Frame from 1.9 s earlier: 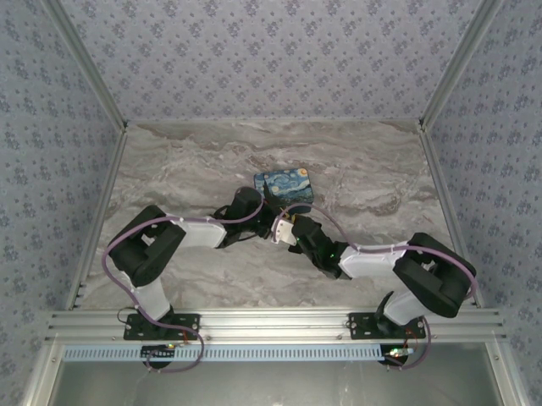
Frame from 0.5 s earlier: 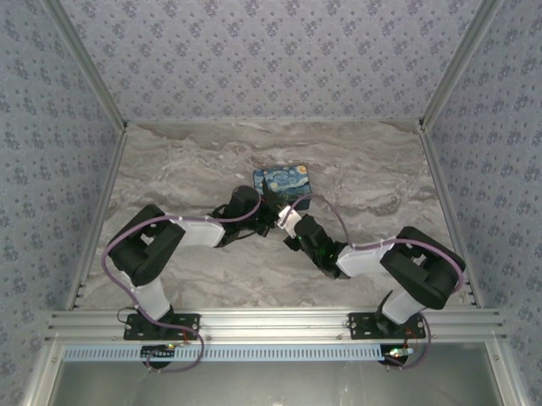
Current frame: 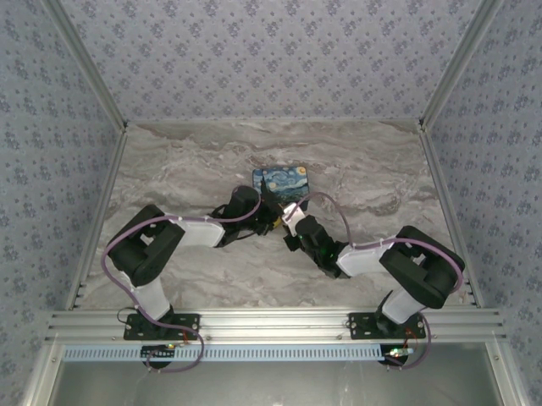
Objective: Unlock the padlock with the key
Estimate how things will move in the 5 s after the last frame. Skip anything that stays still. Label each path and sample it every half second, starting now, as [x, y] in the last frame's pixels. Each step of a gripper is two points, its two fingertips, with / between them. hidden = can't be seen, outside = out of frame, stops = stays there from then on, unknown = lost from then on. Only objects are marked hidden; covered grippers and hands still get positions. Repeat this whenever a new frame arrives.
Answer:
small silver key: hidden [290, 219] [292, 222] [295, 227] [292, 230] [286, 232] stops
robot's left gripper: [282, 216]/[284, 213] [272, 213]/[278, 202] [248, 202]/[258, 189] [250, 184]/[259, 170] [242, 182]/[253, 168] [240, 188]/[254, 176] [252, 198]/[264, 188] [255, 203]/[266, 194] stops
robot's right gripper: [287, 221]/[288, 221] [291, 222]/[291, 222] [294, 223]/[294, 223] [295, 230]/[295, 230] [293, 227]/[301, 235] [294, 217]/[311, 226] [290, 216]/[305, 222] [282, 212]/[295, 216] [278, 214]/[290, 216] [279, 212]/[288, 215] [282, 213]/[289, 214]

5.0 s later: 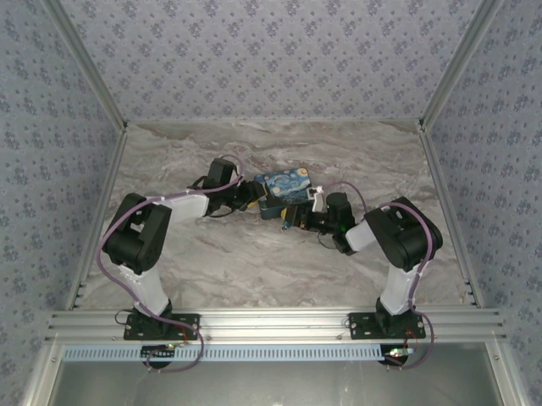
small teal padlock: [287, 222] [286, 221] [285, 220] [286, 219] [289, 218] [292, 217] [301, 218] [309, 222] [310, 241] [301, 260] [294, 266]
small silver key: [284, 229] [281, 228] [279, 227] [280, 226] [283, 225] [286, 222] [294, 223] [302, 227] [305, 248] [298, 269] [293, 275]
robot's left gripper: [258, 201]/[265, 195] [258, 200]/[265, 195] [258, 200]/[265, 195] [258, 200]/[264, 195] [258, 201]/[264, 195] [255, 202]/[263, 196] [239, 190]/[252, 181] [193, 172]/[217, 166] [161, 170]/[190, 162] [157, 174]/[187, 165] [155, 175]/[185, 165]
robot's right gripper: [282, 213]/[289, 215] [285, 214]/[289, 215] [288, 215]/[288, 215] [289, 215]/[290, 215] [292, 213]/[293, 214] [297, 211]/[297, 211] [304, 213]/[305, 214] [313, 215]/[314, 215] [313, 235]/[314, 235] [300, 255]/[301, 255] [292, 260]/[294, 260]

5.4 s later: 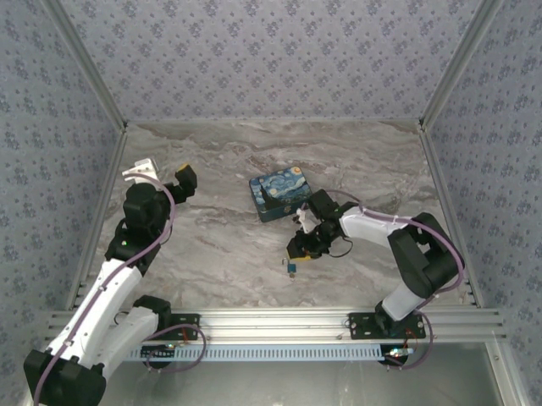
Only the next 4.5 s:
robot's left gripper: [154, 176]/[184, 166] [150, 175]/[180, 165] [159, 173]/[189, 166] [160, 170]/[191, 165] [146, 177]/[178, 168] [143, 191]/[174, 180] [145, 197]/[176, 188] [147, 201]/[178, 193] [154, 199]/[185, 197] [155, 205]/[185, 204]
robot's right gripper: [289, 258]/[295, 258] [298, 233]/[308, 232] [333, 217]/[348, 216] [345, 211]/[372, 211] [357, 205]/[388, 204] [364, 207]/[395, 210] [363, 199]/[393, 201] [363, 190]/[392, 191] stops

